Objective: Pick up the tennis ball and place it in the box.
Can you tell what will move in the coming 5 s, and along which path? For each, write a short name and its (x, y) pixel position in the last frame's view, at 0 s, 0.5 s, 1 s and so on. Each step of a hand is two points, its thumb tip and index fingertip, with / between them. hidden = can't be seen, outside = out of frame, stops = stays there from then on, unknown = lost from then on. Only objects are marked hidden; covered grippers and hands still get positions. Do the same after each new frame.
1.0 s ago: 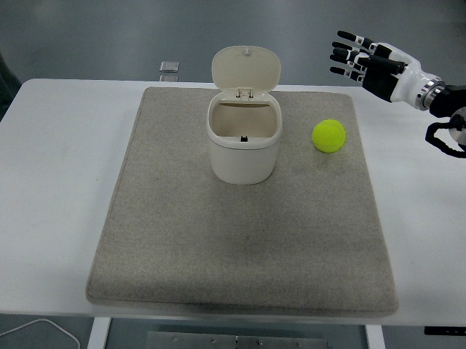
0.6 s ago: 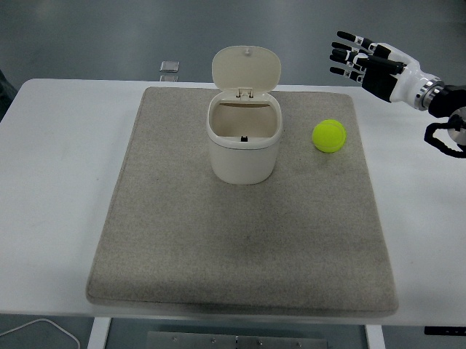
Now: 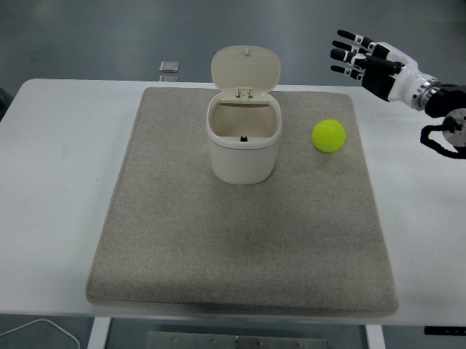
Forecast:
yellow tennis ball: (328, 136) (328, 136) (328, 136) (328, 136) (328, 136) (328, 136) (329, 135) (328, 135) (328, 135) (325, 127) (326, 111)
black and white robot hand: (331, 53)/(338, 32) (333, 59)/(339, 28) (331, 83)/(333, 43) (328, 113)/(314, 68) (333, 144)/(306, 106) (330, 151)/(302, 115) (332, 153)/(304, 118) (334, 152)/(307, 120) (333, 151)/(311, 128) (329, 145)/(307, 121) (329, 131)/(305, 104)

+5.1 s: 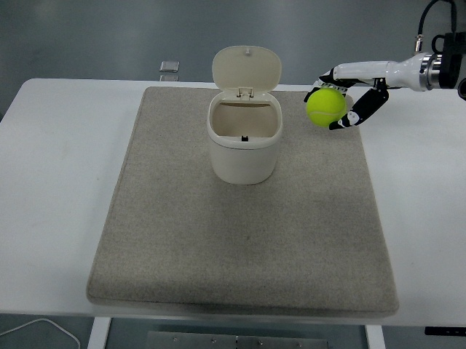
yellow tennis ball: (326, 108) (324, 101) (292, 98) (255, 96) (254, 98) (255, 105) (255, 110) (257, 115) (253, 133) (253, 137) (253, 137)
black and white robot hand: (329, 128)/(304, 100) (328, 124)/(299, 94) (297, 122)/(266, 91) (260, 120)/(228, 88) (259, 121)/(230, 90) (259, 128)/(230, 98) (259, 132)/(232, 103) (261, 135)/(233, 107) (268, 135)/(232, 97) (292, 126)/(257, 86) (320, 103)/(294, 64)

